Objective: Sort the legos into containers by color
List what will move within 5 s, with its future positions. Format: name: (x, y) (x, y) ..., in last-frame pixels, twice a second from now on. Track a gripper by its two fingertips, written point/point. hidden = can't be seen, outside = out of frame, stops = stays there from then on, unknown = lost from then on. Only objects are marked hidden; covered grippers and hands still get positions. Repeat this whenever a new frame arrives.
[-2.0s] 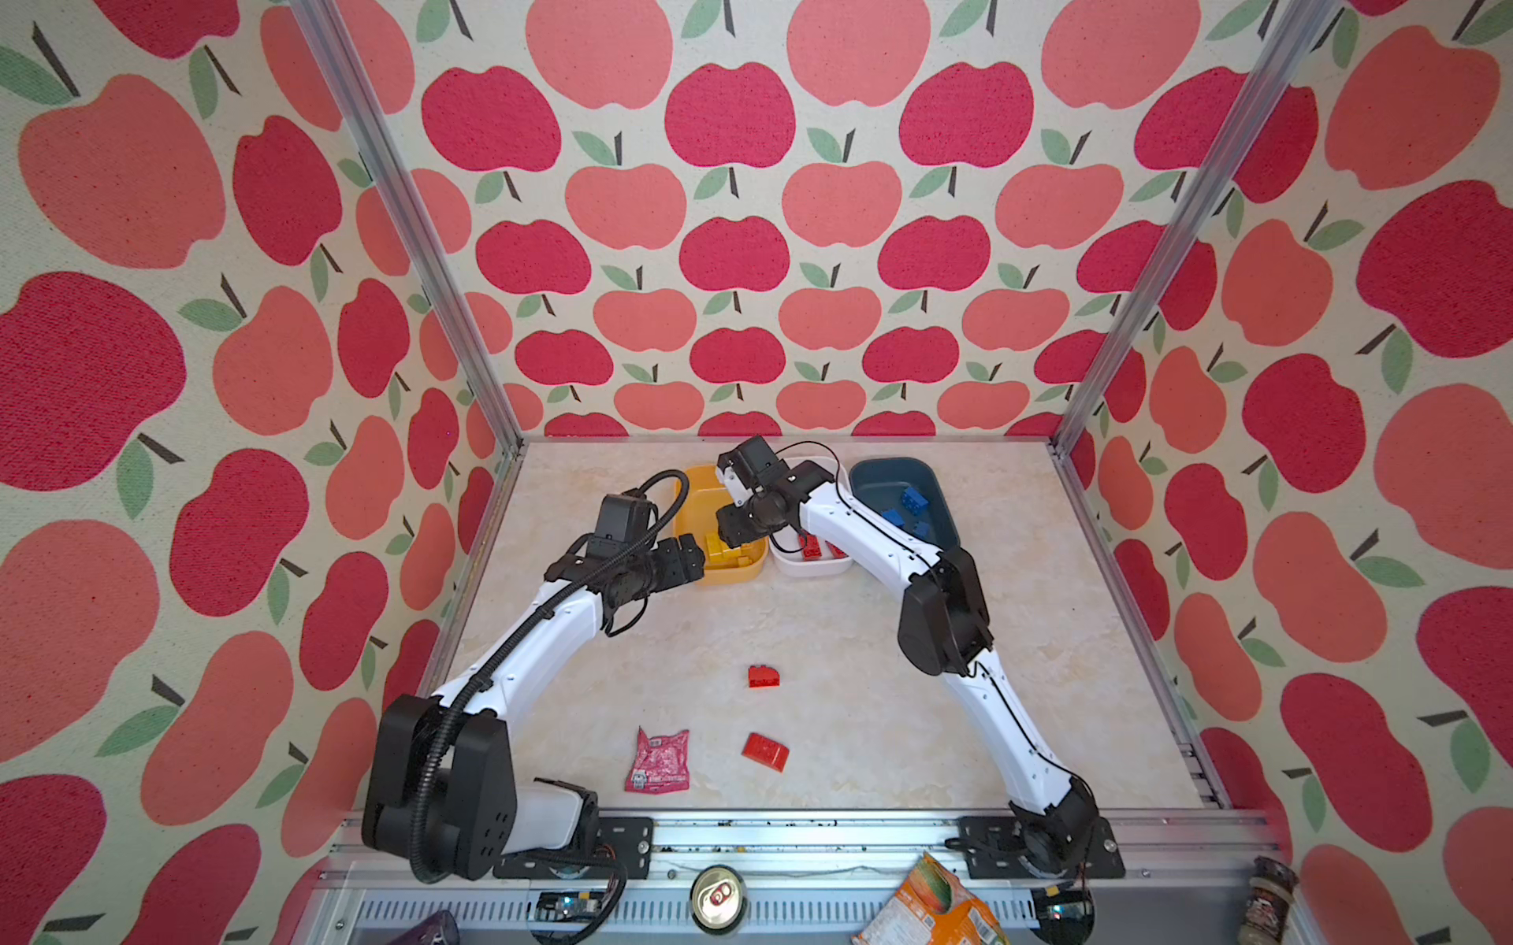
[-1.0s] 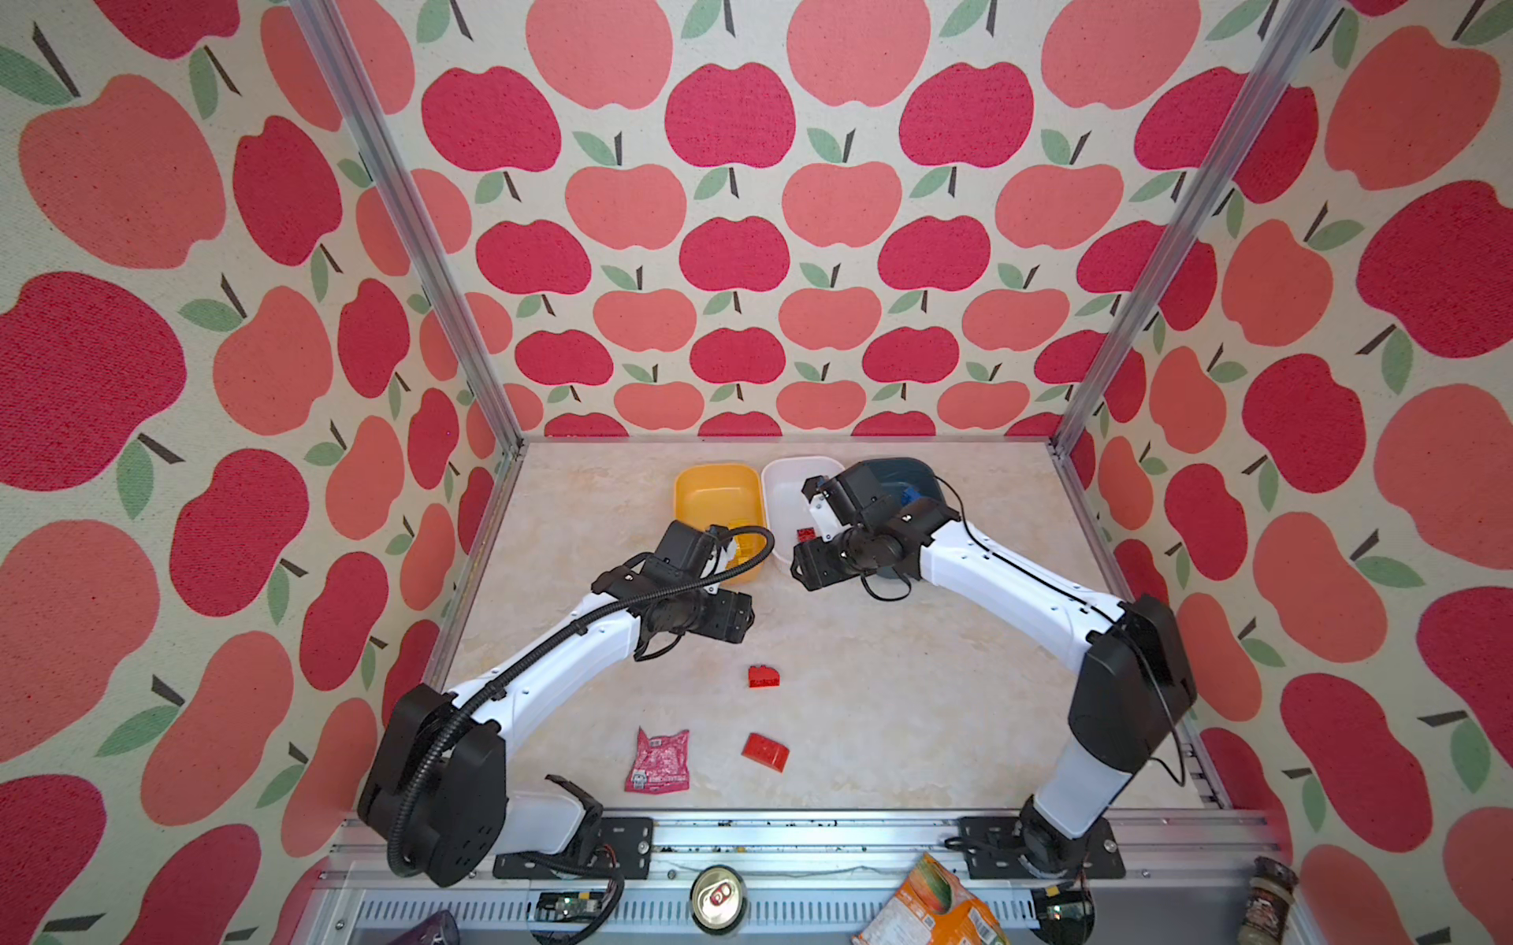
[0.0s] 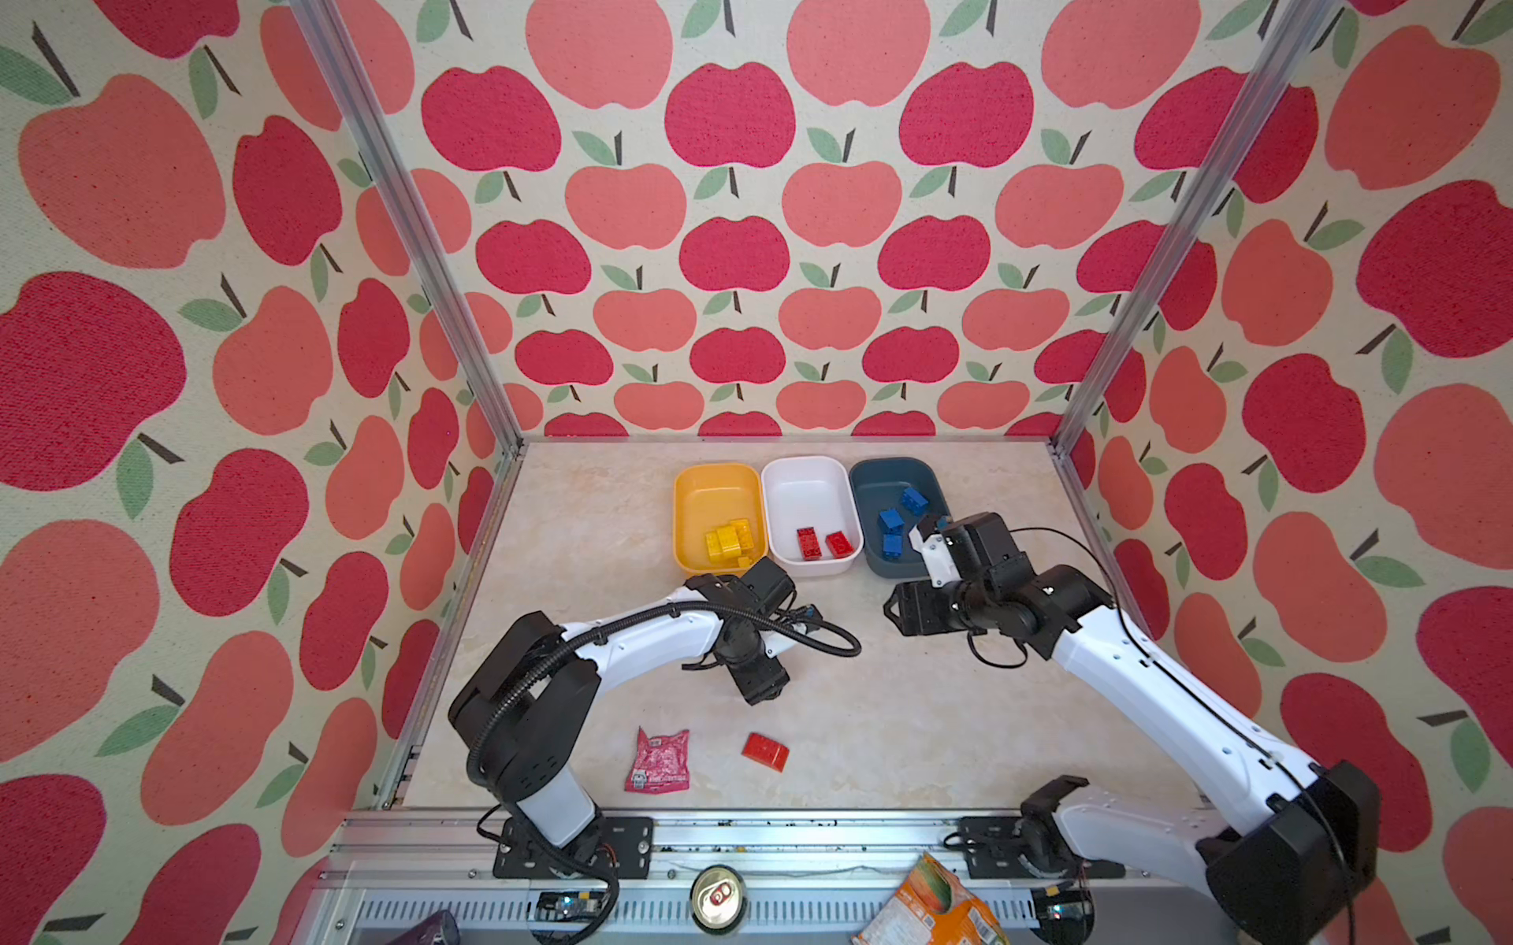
left gripper: (778, 669)/(754, 687) (775, 669)/(756, 683) (773, 669)/(756, 681) (773, 667)/(756, 679) (771, 659)/(755, 670) (783, 621)/(766, 632) (806, 534)/(790, 546) (809, 501)/(792, 513) (811, 498)/(790, 515) (806, 506)/(785, 527) (775, 543)/(759, 568)
right gripper: (889, 600)/(898, 631) (891, 602)/(901, 633) (891, 602)/(901, 633) (891, 602)/(901, 633) (891, 602)/(901, 633) (892, 605)/(901, 636) (894, 607)/(903, 638) (894, 607)/(903, 638) (889, 605)/(898, 636) (884, 610)/(896, 640) (851, 649)/(866, 678)

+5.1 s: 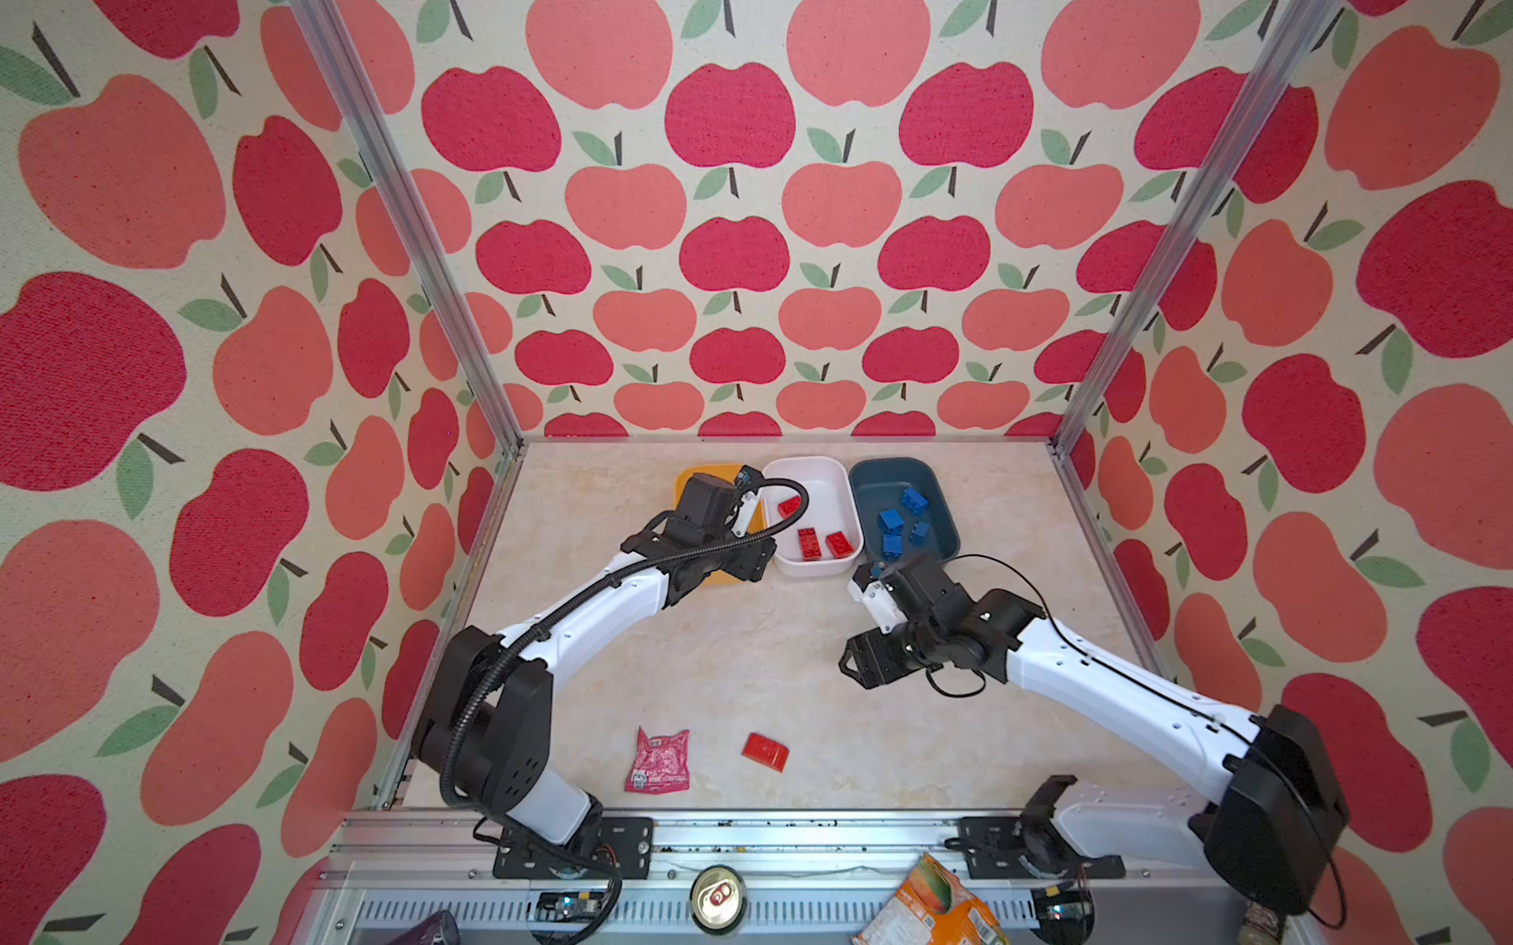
left gripper: (768, 550)/(754, 576) (732, 570)/(720, 601) (717, 578)/(707, 608) stops
right gripper: (844, 657)/(860, 685) (793, 705)/(817, 733) (756, 738)/(782, 761) (751, 743)/(778, 761) (750, 744)/(778, 759) (750, 744)/(778, 758) (757, 720)/(785, 736) (774, 663)/(801, 682) (797, 584)/(819, 605) (801, 522)/(823, 543) (799, 496)/(820, 517)

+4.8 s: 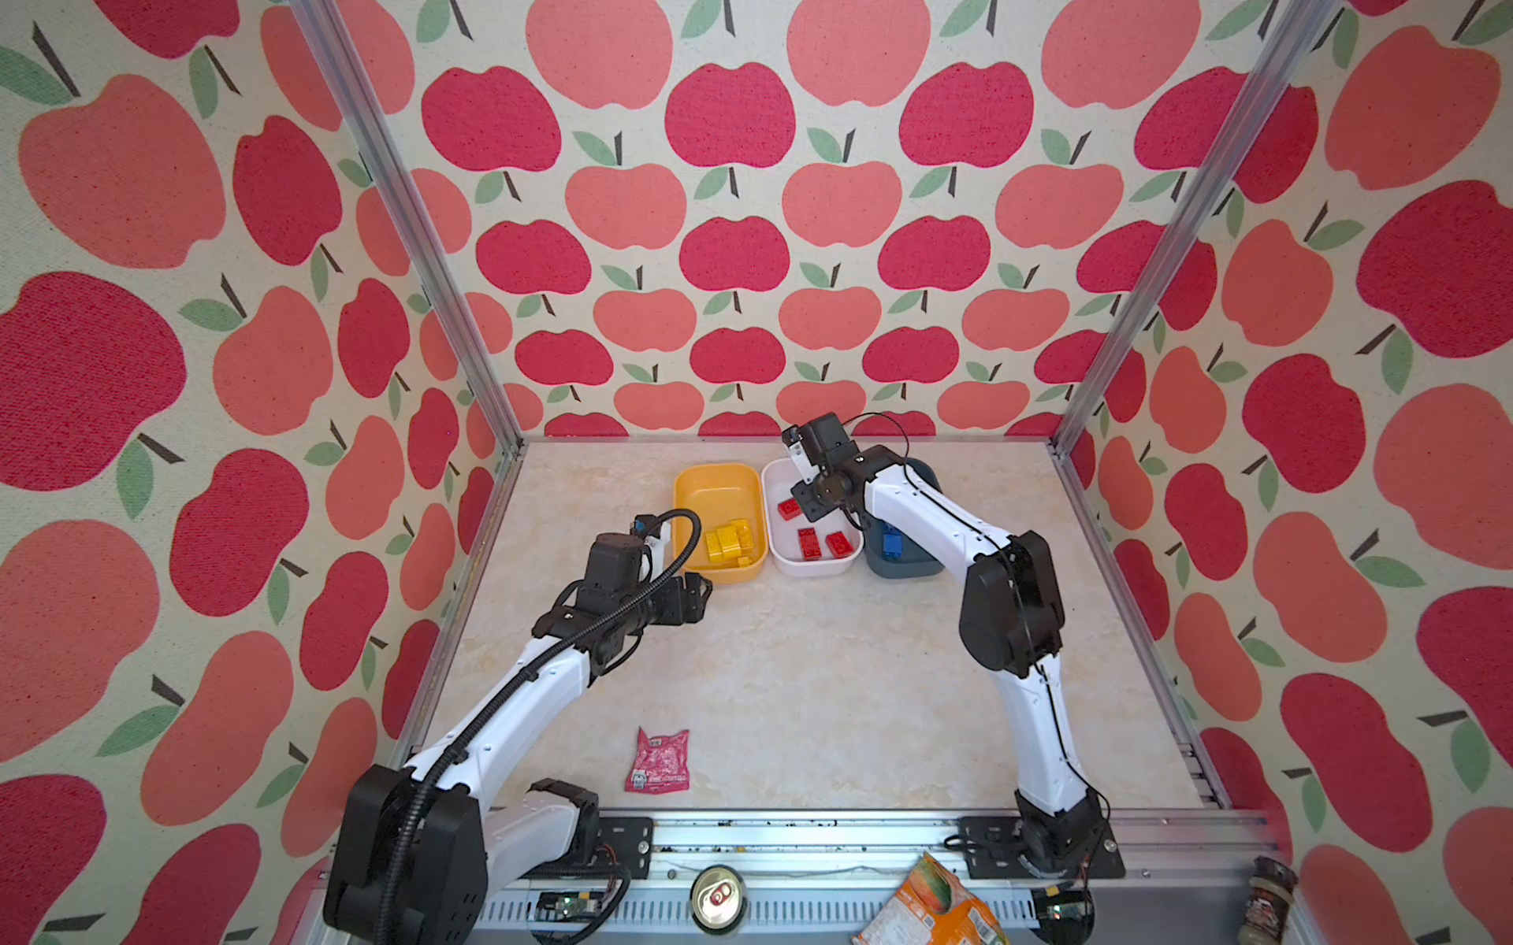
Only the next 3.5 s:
left gripper: (709, 586)/(702, 619) (707, 584)/(700, 617) (703, 579)/(696, 615) (678, 564)/(681, 600) (637, 538)/(646, 575) (603, 542)/(618, 581) (597, 555)/(614, 589) (601, 555)/(622, 593)
right gripper: (799, 496)/(820, 517) (799, 496)/(820, 517) (801, 496)/(824, 522) (834, 504)/(850, 532) (921, 524)/(931, 558) (970, 548)/(970, 586) (962, 559)/(962, 597) (960, 565)/(960, 605)

